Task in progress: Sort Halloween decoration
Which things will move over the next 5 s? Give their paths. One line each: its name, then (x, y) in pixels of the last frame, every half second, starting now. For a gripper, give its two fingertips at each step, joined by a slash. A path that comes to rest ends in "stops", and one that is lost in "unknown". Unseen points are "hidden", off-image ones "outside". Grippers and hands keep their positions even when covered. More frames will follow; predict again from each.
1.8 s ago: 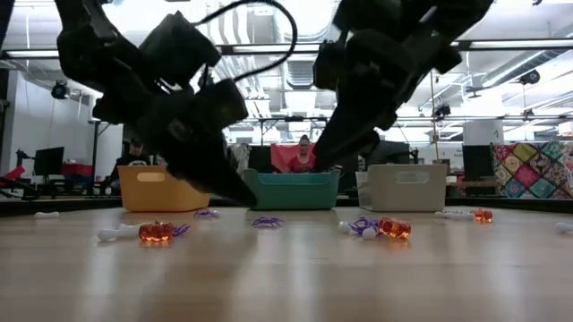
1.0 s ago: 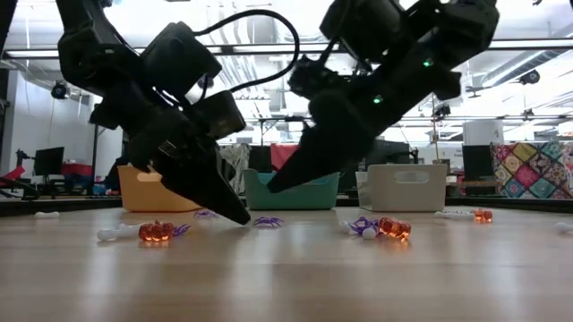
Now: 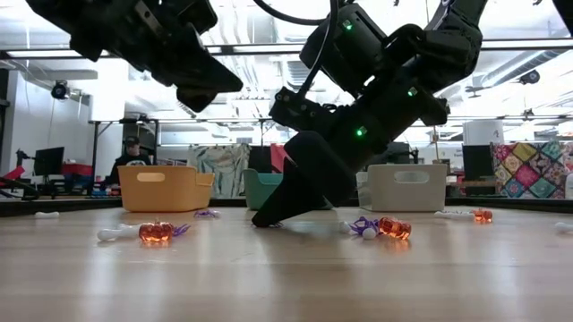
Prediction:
purple toy spider: (269, 223) (267, 177) hidden hidden hidden hidden hidden hidden hidden hidden hidden
robot's left gripper: (239, 87)/(239, 87) (238, 78)/(238, 78) (225, 59)/(225, 59) (222, 51)/(222, 51) (223, 57)/(223, 57) (223, 62)/(223, 62) (174, 141)/(174, 141) (88, 172)/(88, 172) (67, 195)/(67, 195) (51, 204)/(52, 210) (48, 214)/(49, 219)
robot's right gripper: (265, 236)/(268, 234) (260, 175)/(262, 175) (271, 127)/(273, 127) (294, 167)/(296, 167) (299, 178)/(302, 178) (298, 173)/(305, 173) (313, 134)/(318, 135) (308, 91)/(311, 95) stops

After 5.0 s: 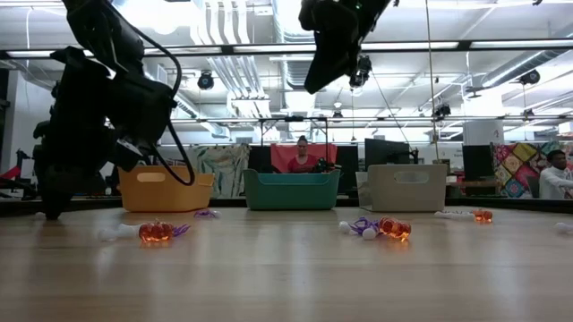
white toy bone: (47, 216) (60, 200) (116, 151) (169, 126) (180, 154) hidden hidden hidden hidden hidden hidden
robot's left gripper: (48, 214)/(49, 219) (56, 210)/(56, 210) (117, 152)/(117, 152) (178, 116)/(178, 116) (183, 152)/(183, 152) (181, 180)/(181, 180) (182, 184)/(182, 184) (179, 184)/(178, 183) (189, 150)/(191, 145) (229, 99)/(227, 90) (236, 78)/(233, 68)
robot's right gripper: (307, 88)/(310, 92) (314, 98)/(317, 102) (351, 104)/(351, 108) (372, 89)/(370, 94) (374, 85)/(371, 91) (374, 85)/(371, 91) (373, 86)/(371, 91) (369, 85)/(367, 91) (385, 81)/(386, 89) (420, 60)/(423, 72) (514, 105)/(520, 112)

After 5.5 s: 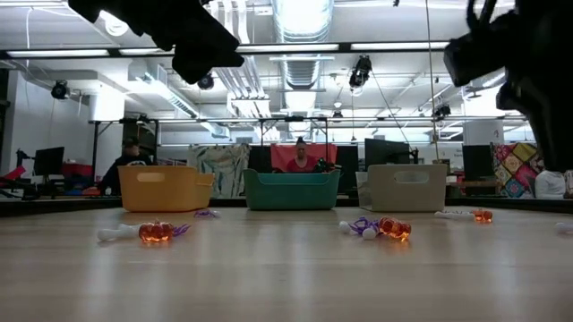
white toy bone: (565, 227) (565, 227) (565, 227) (544, 213) (508, 191) (356, 123) (270, 74) (251, 54) (247, 45) (248, 47) hidden
robot's left gripper: (240, 61)/(236, 48) (240, 61)/(236, 48) (240, 62)/(236, 49) (240, 62)/(236, 49) (242, 63)/(239, 51) (244, 60)/(238, 53) (249, 75)/(245, 73) (248, 61)/(245, 55) (247, 63)/(247, 56) (251, 54)/(249, 46) (252, 53)/(252, 52)
robot's right gripper: outside/(564, 169) outside/(561, 204) outside/(567, 232) outside/(568, 241) (502, 192)/(502, 192) (332, 119)/(332, 119) (264, 61)/(264, 61) (246, 42)/(246, 42) stops

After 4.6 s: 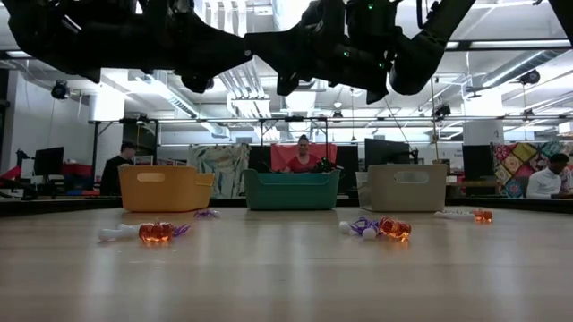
white toy bone: (248, 47) hidden (242, 93) (189, 148) hidden hidden hidden hidden hidden hidden hidden
robot's left gripper: (252, 54)/(250, 46) (252, 53)/(252, 52) (240, 94)/(240, 94) (186, 145)/(186, 145) (169, 181)/(169, 181) (162, 191)/(162, 191) (164, 194)/(163, 195) (167, 193)/(166, 195) (190, 146)/(193, 146) (212, 106)/(212, 103) (204, 157)/(204, 156)
robot's right gripper: (246, 40)/(246, 40) (246, 41)/(245, 42) (253, 54)/(251, 67) (260, 70)/(262, 81) (263, 80)/(265, 91) (264, 83)/(266, 94) (264, 84)/(266, 95) (264, 85)/(266, 97) (266, 98)/(271, 108) (270, 103)/(275, 113) (260, 124)/(265, 134)

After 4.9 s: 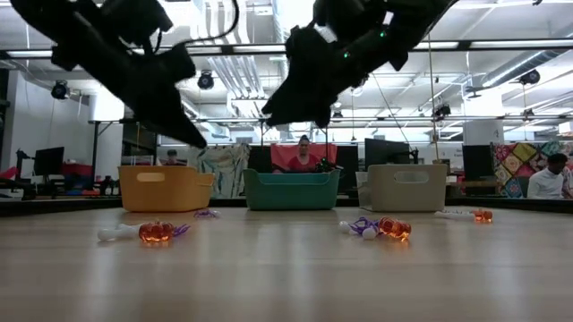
robot's left gripper: (204, 146)/(204, 145) (201, 200)/(201, 201) (196, 220)/(196, 222) (193, 217)/(192, 219) (186, 207)/(184, 209) (188, 174)/(187, 174) (191, 185)/(190, 185) (193, 210)/(193, 212) (197, 199)/(197, 200) (197, 141)/(197, 139) (190, 103)/(188, 99)
robot's right gripper: (264, 113)/(268, 123) (244, 148)/(250, 156) (242, 157)/(249, 164) (223, 182)/(231, 185) (206, 198)/(217, 198) (210, 205)/(223, 205) (214, 215)/(226, 215) (214, 229)/(220, 228) (213, 226)/(214, 226) (209, 200)/(209, 200) (230, 173)/(230, 173)

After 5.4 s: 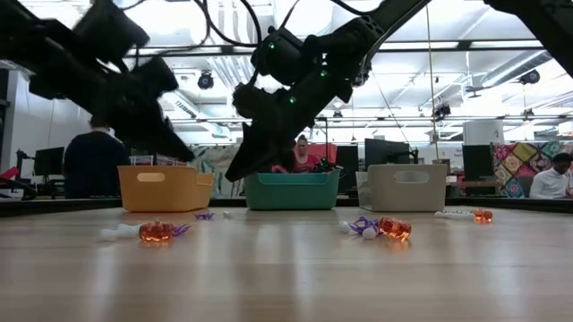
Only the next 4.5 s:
purple toy spider: (204, 216) (206, 213) (207, 210) (208, 212) (209, 213) (207, 214) (208, 207) (228, 159) (292, 163) hidden
robot's left gripper: (193, 159)/(191, 157) (197, 211)/(197, 213) (197, 219)/(197, 221) (197, 220)/(197, 221) (198, 219)/(198, 221) (199, 218)/(199, 219) (187, 204)/(187, 205) (194, 154)/(194, 153) (199, 153)/(199, 151) (206, 154)/(207, 152)
robot's right gripper: (230, 177)/(230, 177) (222, 177)/(226, 181) (211, 183)/(225, 194) (209, 189)/(223, 198) (206, 205)/(216, 211) (209, 206)/(211, 208) (209, 198)/(209, 198) (230, 153)/(230, 153) (298, 165)/(298, 165) (293, 161)/(298, 163)

